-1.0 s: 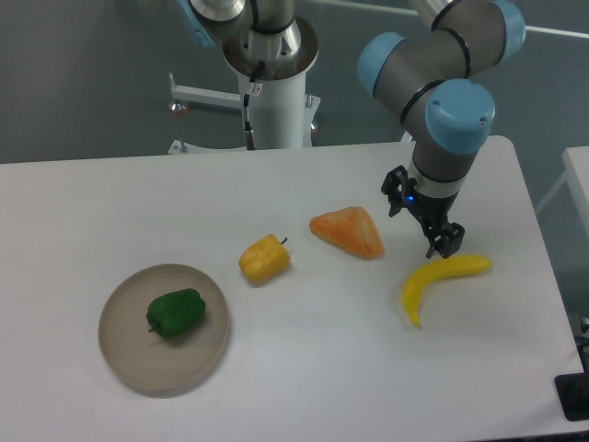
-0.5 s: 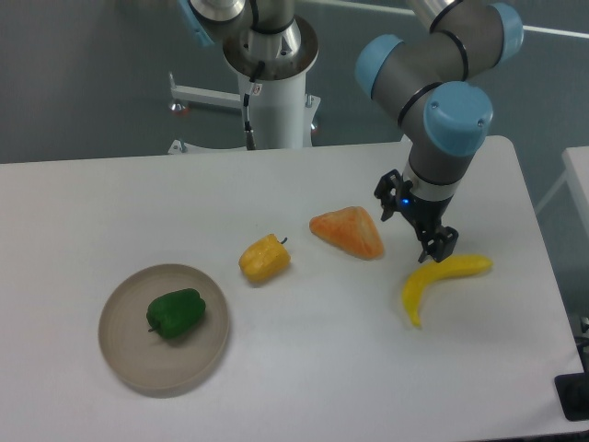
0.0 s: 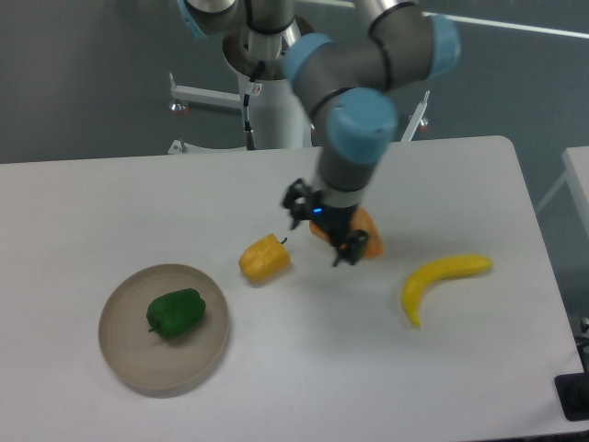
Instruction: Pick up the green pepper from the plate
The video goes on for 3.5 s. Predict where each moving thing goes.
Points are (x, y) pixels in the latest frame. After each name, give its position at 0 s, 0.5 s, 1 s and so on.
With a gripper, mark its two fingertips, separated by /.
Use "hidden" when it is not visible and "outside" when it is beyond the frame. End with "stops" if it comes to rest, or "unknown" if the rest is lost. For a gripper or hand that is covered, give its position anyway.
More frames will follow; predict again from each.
green pepper: (176, 313) (176, 313) (176, 313) (176, 313) (173, 316) (183, 315) (249, 291) (339, 256)
gripper: (333, 260)/(294, 227) (251, 286)/(205, 262) (201, 305)/(164, 273) (198, 324)/(164, 291) (192, 326)/(164, 298) (178, 320)/(175, 318) (269, 287)/(265, 285) (357, 254)/(356, 254)

